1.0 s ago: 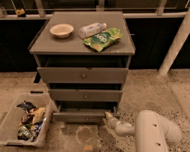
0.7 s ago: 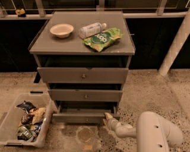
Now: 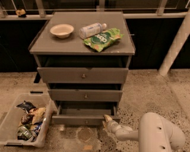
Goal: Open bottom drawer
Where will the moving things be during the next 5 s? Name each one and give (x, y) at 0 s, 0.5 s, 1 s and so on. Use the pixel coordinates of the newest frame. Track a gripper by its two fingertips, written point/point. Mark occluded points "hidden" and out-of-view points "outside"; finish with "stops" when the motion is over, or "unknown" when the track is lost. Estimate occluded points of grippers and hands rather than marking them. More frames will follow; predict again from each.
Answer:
gray drawer with round knob: (86, 114) (86, 114) (86, 115) (86, 115) (86, 115) (86, 117) (86, 117) (86, 118) (86, 118) (86, 119) (86, 120)
robot gripper: (104, 115)/(103, 121) (104, 115)/(103, 121) (104, 117)/(102, 123) (104, 118)/(102, 123) (104, 118)/(102, 124) (104, 121)/(102, 126) (103, 122)/(102, 128) (103, 123)/(102, 129) (103, 124)/(102, 129) (103, 125)/(101, 131) (103, 127)/(101, 133)

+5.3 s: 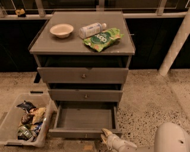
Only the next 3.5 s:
gray drawer with round knob: (86, 121) (86, 121) (86, 122) (85, 123) (85, 125) stops
robot gripper: (103, 129)/(101, 134) (103, 130)/(101, 136) (103, 132)/(102, 137) (103, 133)/(101, 139) (103, 136)/(101, 142) stops

